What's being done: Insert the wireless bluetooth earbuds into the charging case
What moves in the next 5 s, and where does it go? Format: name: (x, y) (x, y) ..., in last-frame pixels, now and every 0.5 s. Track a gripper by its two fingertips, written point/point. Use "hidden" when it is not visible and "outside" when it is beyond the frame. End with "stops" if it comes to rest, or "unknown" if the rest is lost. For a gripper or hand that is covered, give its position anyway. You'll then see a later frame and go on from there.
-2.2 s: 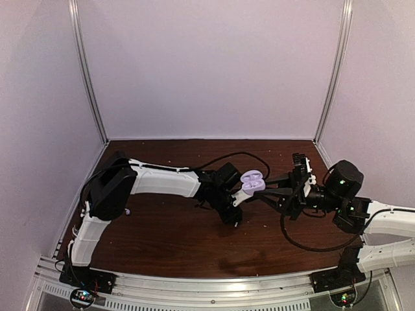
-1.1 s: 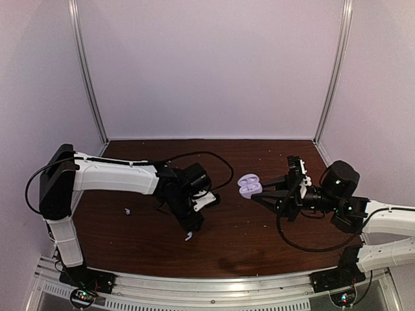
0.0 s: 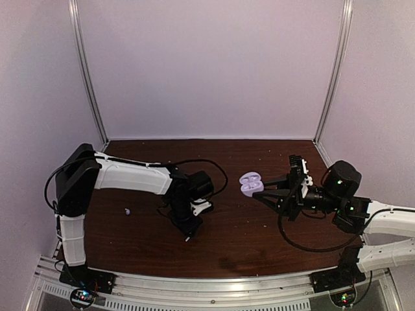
lavender charging case: (252, 184) (251, 184) (251, 185) (251, 183) (252, 174) (252, 165) (248, 160) (244, 158) (245, 159) (255, 162) (271, 165)
lavender earbud: (189, 238) (189, 241) (189, 244) (189, 235) (194, 189) (206, 153) (223, 148) (232, 151) (227, 192) (229, 247) (237, 264)
robot's left gripper: (188, 233)/(192, 237) (193, 240)/(197, 245) (191, 238)/(194, 245) (193, 238)/(195, 241) (198, 184)/(201, 186) (202, 149)/(205, 152) (222, 144)/(224, 146) (226, 147)/(228, 150) (227, 154)/(228, 156) (211, 162)/(220, 170) (196, 209)/(207, 219)
robot's right gripper: (253, 194)/(253, 188) (253, 195)/(253, 189) (253, 195)/(253, 189) (253, 193)/(253, 188) (255, 184)/(257, 178) (251, 174)/(254, 168) (245, 166)/(249, 161) (244, 165)/(248, 160) (242, 169)/(246, 164) (253, 170)/(257, 166) (270, 173)/(274, 169)

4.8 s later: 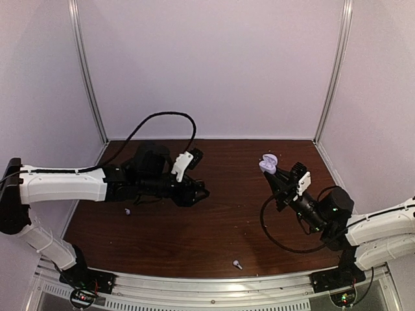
lavender charging case: (268, 164) (274, 166) (280, 165) (283, 165) (283, 165) (283, 165) (283, 166) (281, 169) (267, 177) (250, 183) (238, 184)
lavender earbud: (237, 264) (237, 264) (237, 264) (237, 264) (237, 264) (238, 264) (240, 263) (235, 257) (225, 217) (220, 187) (223, 181)
robot's left gripper: (199, 187)/(208, 194) (205, 221)/(213, 230) (225, 249)/(224, 263) (233, 248)/(229, 262) (236, 255)/(231, 267) (239, 256)/(235, 266) (241, 256)/(237, 264) (237, 257)/(235, 261) (220, 215)/(220, 220) (215, 178)/(216, 182) (218, 179)/(220, 183)
robot's right gripper: (266, 172)/(270, 168) (272, 174)/(276, 170) (278, 173)/(282, 170) (281, 172)/(285, 169) (280, 173)/(284, 170) (281, 174)/(285, 170) (281, 174)/(285, 171) (281, 176)/(285, 172) (265, 188)/(268, 184) (248, 193)/(252, 188) (236, 192)/(239, 186)

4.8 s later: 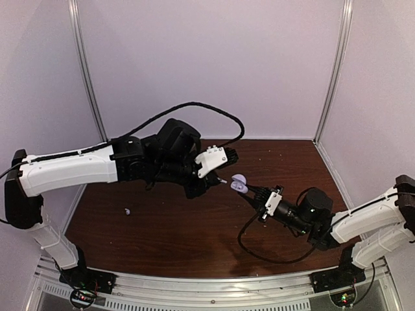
lavender charging case: (239, 184) (236, 182) (235, 182) (234, 183) (234, 184) (235, 182) (241, 177) (239, 189) (237, 195) stops
lavender earbud: (222, 180) (225, 183) (228, 183) (230, 183) (231, 185) (230, 184) (236, 179) (234, 192) (232, 198) stops
robot's left gripper: (217, 178)/(218, 182) (220, 181)/(222, 186) (224, 182)/(225, 186) (225, 183)/(226, 187) (227, 186)/(229, 191) (224, 185)/(229, 198) (201, 163)/(213, 195) (206, 155)/(215, 192) (222, 164)/(226, 202) (230, 167)/(235, 201) (233, 167)/(239, 197)
robot's right gripper: (239, 192)/(242, 186) (235, 190)/(238, 184) (235, 190)/(238, 184) (235, 190)/(238, 185) (234, 192)/(237, 187) (235, 189)/(239, 183) (239, 187)/(243, 182) (241, 197)/(242, 191) (240, 204)/(239, 198) (239, 205)/(238, 200) (237, 206)/(237, 200)

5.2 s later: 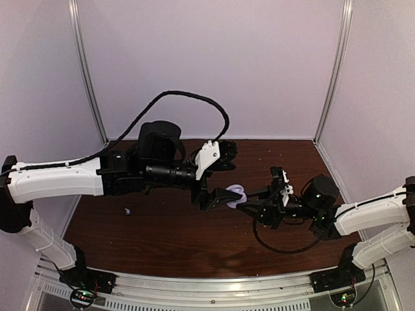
lavender charging case: (236, 196) (235, 197) (235, 198) (236, 197) (239, 192) (245, 183) (246, 182) stops
lavender earbud: (231, 200) (231, 200) (230, 201) (231, 199) (235, 193) (240, 184) (241, 183) stops
robot's left gripper: (234, 167)/(240, 196) (235, 167)/(242, 195) (235, 165)/(242, 192) (233, 160)/(239, 190) (219, 160)/(225, 182) (169, 174)/(178, 178) (126, 210)/(137, 208) (124, 211)/(133, 209) (129, 209)/(135, 208) (153, 209)/(156, 210) (193, 220)/(199, 226)
robot's right gripper: (237, 206)/(237, 201) (237, 207)/(236, 201) (236, 208)/(236, 202) (237, 205)/(237, 200) (241, 201)/(240, 195) (246, 191)/(247, 186) stops

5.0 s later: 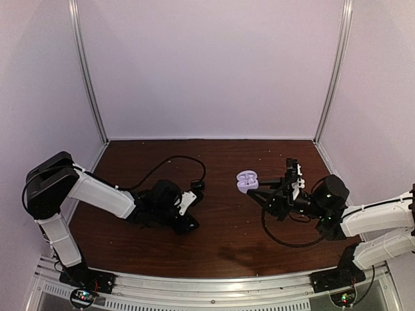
lavender charging case: (248, 182) (248, 181) (248, 182) (248, 182) (247, 183) (246, 184) (244, 187) (238, 194) (232, 201) (228, 205) (228, 205)
lavender earbud: (243, 183) (243, 182) (243, 183) (243, 183) (243, 184) (241, 184) (239, 188) (234, 196) (228, 203) (224, 206) (224, 206)
lavender earbud: hidden (193, 225) (193, 225) (193, 225) (195, 224) (199, 208) (208, 192) (215, 194) (217, 202) (219, 205) (220, 207)
robot's left gripper: (193, 221)/(198, 226) (184, 217)/(191, 228) (189, 222)/(193, 231) (190, 222)/(194, 229) (192, 222)/(194, 226) (195, 206)/(197, 209) (205, 187)/(206, 190) (211, 193)/(211, 194) (213, 202)/(213, 202) (215, 205)/(215, 205) (216, 206)/(217, 207)
robot's right gripper: (249, 190)/(249, 185) (249, 190)/(250, 185) (249, 190)/(249, 186) (249, 190)/(249, 185) (248, 191)/(249, 186) (247, 193)/(248, 188) (245, 193)/(248, 187) (238, 205)/(241, 198) (234, 211)/(235, 205) (230, 214)/(232, 207) (230, 213)/(231, 206)

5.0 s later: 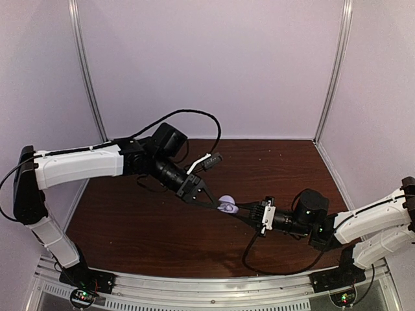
lavender charging case: (228, 205) (226, 207) (226, 209) (226, 208) (226, 206) (227, 207) (229, 204) (230, 202) (236, 199) (238, 198) (238, 192)
lavender earbud: (224, 206) (222, 209) (222, 210) (222, 209) (222, 207) (223, 208) (225, 205) (224, 203) (230, 200) (233, 198) (233, 192)
lavender earbud: (220, 207) (221, 209) (222, 211) (223, 211) (224, 209) (225, 209) (228, 206) (231, 205) (239, 201) (242, 198) (241, 192)
robot's left gripper: (216, 206)/(217, 207) (217, 208)/(218, 208) (217, 212)/(218, 212) (218, 210)/(219, 211) (217, 208)/(219, 209) (217, 207)/(221, 207) (217, 204)/(224, 205) (220, 191)/(226, 196) (203, 171)/(207, 192) (207, 175)/(209, 190) (219, 186)/(220, 193)
robot's right gripper: (230, 213)/(231, 207) (228, 215)/(230, 208) (228, 216)/(229, 210) (228, 217)/(229, 210) (226, 215)/(228, 209) (228, 216)/(230, 209) (230, 214)/(232, 207) (230, 211)/(232, 204) (236, 208)/(237, 202) (239, 208)/(240, 202) (239, 201)/(241, 195)

